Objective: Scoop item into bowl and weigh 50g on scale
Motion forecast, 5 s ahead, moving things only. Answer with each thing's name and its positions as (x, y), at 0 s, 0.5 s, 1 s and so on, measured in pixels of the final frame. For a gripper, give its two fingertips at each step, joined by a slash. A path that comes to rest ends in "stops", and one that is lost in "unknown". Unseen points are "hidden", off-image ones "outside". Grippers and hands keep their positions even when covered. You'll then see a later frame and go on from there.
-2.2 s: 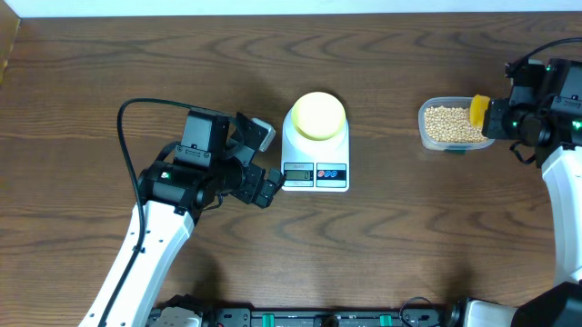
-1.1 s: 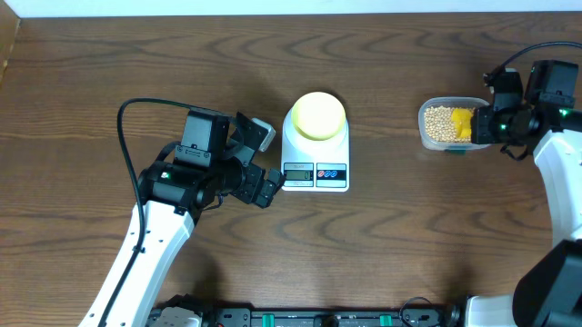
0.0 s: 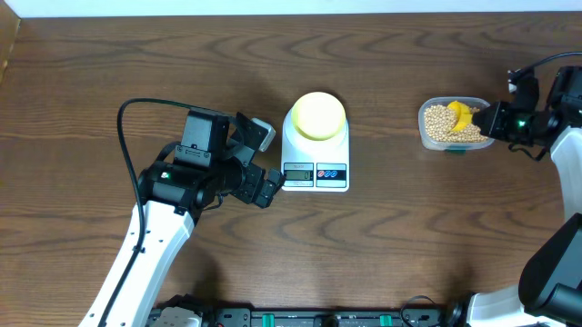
yellow measuring scoop: (461, 115) (458, 114) (463, 115) (467, 113) (456, 101) (403, 95) (349, 90) (342, 90) (334, 90) (323, 93) (321, 96)
robot's right gripper: (476, 116)/(476, 116) (472, 118)/(472, 118) (469, 121)/(469, 121) (497, 119)/(497, 119) (498, 111)/(498, 111) (447, 97)/(447, 97) (376, 92)/(376, 92) (361, 94)/(361, 94) (355, 92)/(355, 92) (348, 100)/(348, 100) (337, 106)/(337, 106)

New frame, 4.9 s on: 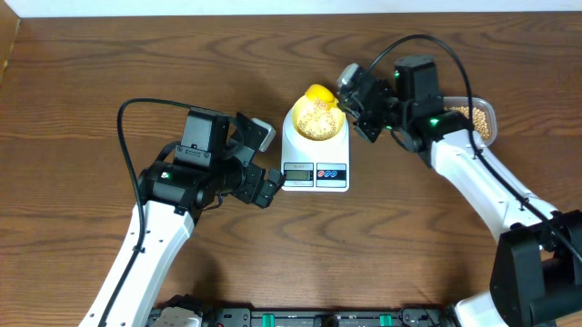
yellow measuring scoop: (321, 96) (321, 94) (418, 103) (476, 111) (458, 118) (455, 125) (464, 128) (459, 124) (441, 118) (423, 112) (387, 100)
robot's right gripper: (340, 104)/(340, 104) (340, 102)/(340, 102) (469, 101)/(469, 101) (482, 119)/(482, 119) (458, 124)/(458, 124) (470, 131)/(470, 131) (485, 141)/(485, 141) (507, 142)/(507, 142) (506, 137)/(506, 137) (463, 127)/(463, 127) (413, 110)/(413, 110)

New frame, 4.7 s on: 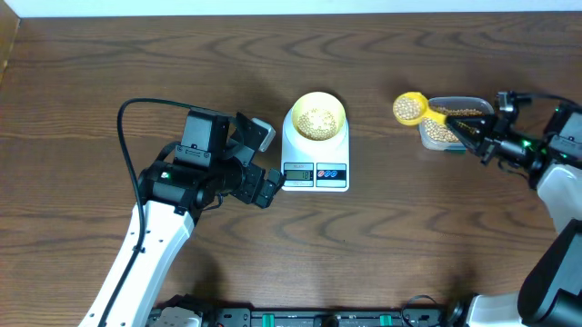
yellow measuring scoop: (416, 110) (367, 93) (351, 94) (334, 96) (334, 99) (328, 101) (328, 101) (328, 101) (325, 103) (320, 106) (319, 108)
robot's right gripper: (447, 120)/(447, 120) (397, 98)/(397, 98) (363, 103)/(363, 103) (360, 106)/(360, 106) (357, 108)/(357, 108) (351, 111)/(351, 111) (350, 111)/(350, 111) (350, 111)/(350, 111) (346, 114)/(346, 114) (342, 116)/(342, 116) (342, 119)/(342, 119)

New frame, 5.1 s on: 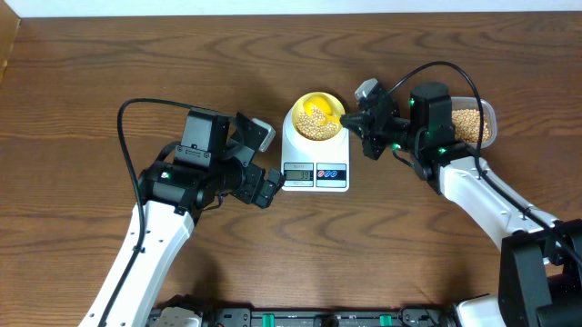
yellow measuring scoop: (319, 109) (318, 108) (317, 107) (322, 102) (336, 90) (408, 94) (463, 124) (452, 122) (447, 120) (452, 115) (451, 109)
robot's right gripper: (343, 119)/(343, 119) (346, 114)/(346, 114) (343, 116)/(343, 116) (340, 117)/(340, 117) (350, 106)/(350, 106) (475, 109)/(475, 109) (470, 131)/(470, 131) (454, 130)/(454, 130) (460, 132)/(460, 132) (479, 125)/(479, 125) (475, 121)/(475, 121)

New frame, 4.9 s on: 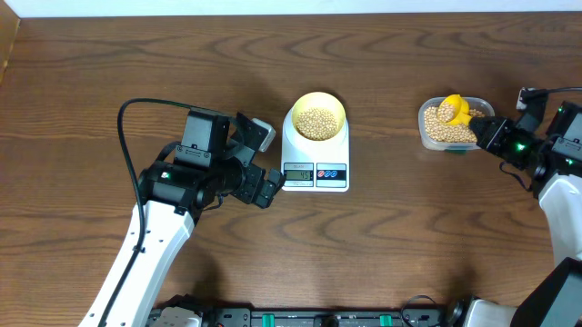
yellow measuring scoop: (456, 111) (432, 102) (386, 89) (340, 88) (326, 100) (331, 98) (332, 100) (332, 100) (331, 100) (328, 101) (324, 102)
robot's right gripper: (473, 121)/(473, 121) (471, 119)/(471, 119) (408, 93)/(408, 93) (360, 98)/(360, 98) (348, 113)/(348, 113) (352, 111)/(352, 111) (353, 112)/(353, 112) (353, 112)/(353, 112) (353, 114)/(353, 114) (353, 114)/(353, 114) (345, 116)/(345, 116)

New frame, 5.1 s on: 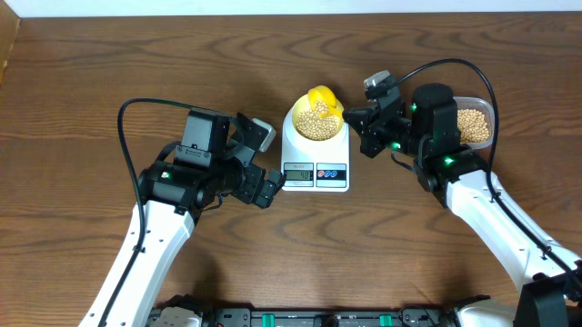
yellow measuring scoop: (324, 102) (362, 98) (400, 94) (438, 91) (471, 118) (477, 114) (450, 88) (341, 87) (320, 100) (317, 110) (316, 114)
robot's right gripper: (345, 114)/(345, 114) (345, 112)/(345, 112) (389, 87)/(389, 87) (462, 105)/(462, 105) (497, 134)/(497, 134) (486, 127)/(486, 127) (463, 80)/(463, 80) (350, 95)/(350, 95) (338, 117)/(338, 117) (337, 122)/(337, 122) (335, 127)/(335, 127)

